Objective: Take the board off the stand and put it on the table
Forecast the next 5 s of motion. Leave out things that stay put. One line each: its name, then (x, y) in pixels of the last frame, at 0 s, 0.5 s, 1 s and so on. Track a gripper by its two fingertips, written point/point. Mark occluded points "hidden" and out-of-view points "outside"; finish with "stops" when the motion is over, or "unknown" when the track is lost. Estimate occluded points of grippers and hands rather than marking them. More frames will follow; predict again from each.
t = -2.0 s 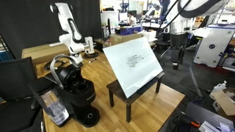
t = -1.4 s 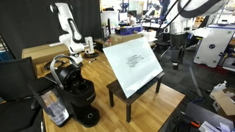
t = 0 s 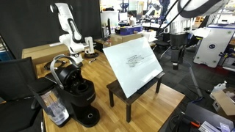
gripper: (180, 64)/(176, 69) (180, 64)/(176, 69) (180, 64)/(176, 69) (180, 64)/(176, 69) (180, 64)/(176, 69) (180, 64)/(176, 69) (177, 60)/(173, 65) (160, 47)/(158, 51) (148, 46)/(148, 48) (139, 34)/(142, 35) (136, 40)/(143, 40)

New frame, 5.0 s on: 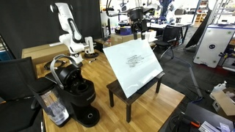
gripper: (136, 40)/(143, 40) (133, 41)/(142, 40) (127, 33)/(137, 33) (127, 38)/(137, 38) (130, 43)/(140, 42) (134, 46)/(144, 46) (132, 46)/(142, 45) (130, 49)/(139, 49) (129, 49)/(138, 49) (129, 50)/(136, 50) (131, 49)/(135, 49)

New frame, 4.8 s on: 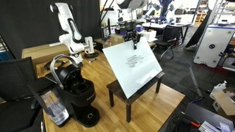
white board with scribbles: (133, 64) (136, 63) (144, 63) (147, 63) (150, 64) (146, 63) (141, 63) (137, 55) (136, 51) (141, 50) (148, 49)
small dark wooden table: (135, 87) (135, 87) (139, 88) stops
black board stand: (139, 72) (139, 72) (142, 73) (144, 74) (145, 75) (144, 74) stops
gripper: (131, 49)/(135, 49) (135, 44)/(137, 44) (150, 42)/(151, 42) (155, 42)/(156, 43) (158, 43)/(159, 43) (153, 44)/(154, 44) (148, 43)/(149, 44) (143, 36)/(143, 37) (141, 33)/(141, 33) (145, 30)/(145, 30) (152, 24)/(153, 24)

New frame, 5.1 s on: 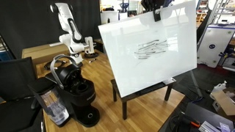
white board with scribbles: (151, 48) (169, 55) (184, 68) (187, 81) (178, 87) (172, 90) (164, 90) (157, 89) (153, 91) (152, 91) (150, 90)
gripper: (156, 21)/(157, 21) (170, 22)/(171, 22) (187, 39)/(188, 39) (189, 55)/(191, 55) (186, 63)/(187, 64) (180, 68)/(181, 68) (172, 68)/(173, 69) (164, 70)/(165, 70) (159, 73)/(160, 73) (157, 73)/(158, 74) (155, 73)/(155, 73)

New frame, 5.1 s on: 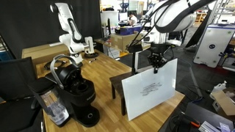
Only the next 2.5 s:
white board with scribbles: (150, 89) (150, 90) (150, 91) (150, 91) (151, 94) (151, 94)
gripper: (155, 73)/(155, 73) (154, 73)/(155, 74) (155, 74)/(156, 74) (155, 74)/(156, 75) (155, 74)/(156, 75) (151, 67)/(156, 70)

